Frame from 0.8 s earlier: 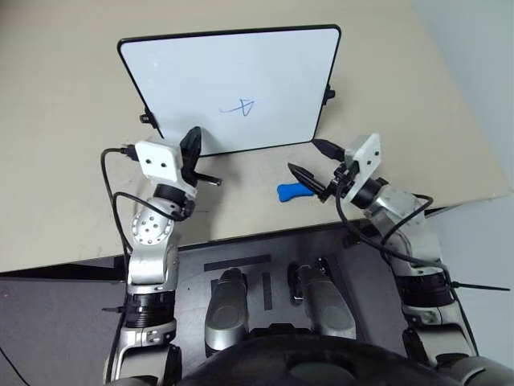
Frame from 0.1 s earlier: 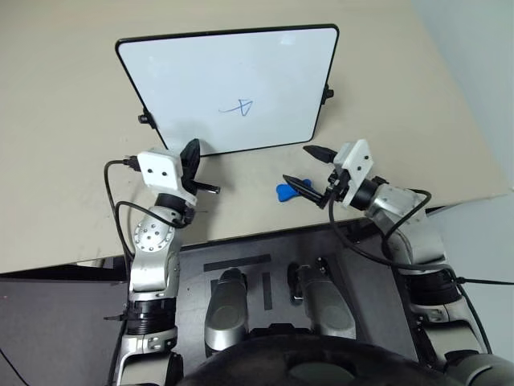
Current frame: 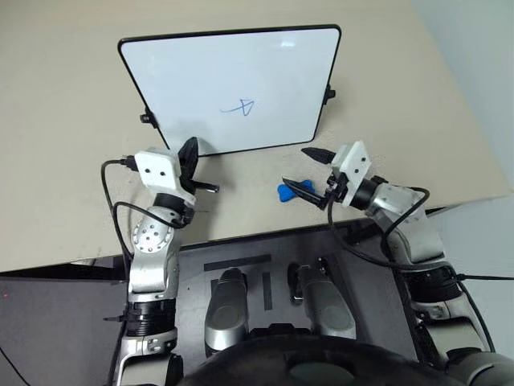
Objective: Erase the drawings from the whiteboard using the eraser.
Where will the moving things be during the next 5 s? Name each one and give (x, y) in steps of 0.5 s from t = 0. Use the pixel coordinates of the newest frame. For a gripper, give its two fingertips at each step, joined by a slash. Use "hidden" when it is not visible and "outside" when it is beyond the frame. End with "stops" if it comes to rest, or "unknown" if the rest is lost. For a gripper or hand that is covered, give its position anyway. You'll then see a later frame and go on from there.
blue bone-shaped eraser: (296, 191) (296, 191) (295, 188) (290, 178) (266, 140) (251, 105) (248, 86) (224, 83) (232, 111) (271, 165) (289, 188)
right gripper: (282, 178)/(301, 150) (290, 218)/(297, 183) (291, 202)/(296, 185) (287, 182)/(291, 179) (264, 146)/(267, 142) (250, 112)/(252, 107) (246, 94)/(249, 89) (223, 91)/(226, 86) (231, 119)/(235, 114) (266, 172)/(271, 155) (283, 193)/(292, 153)

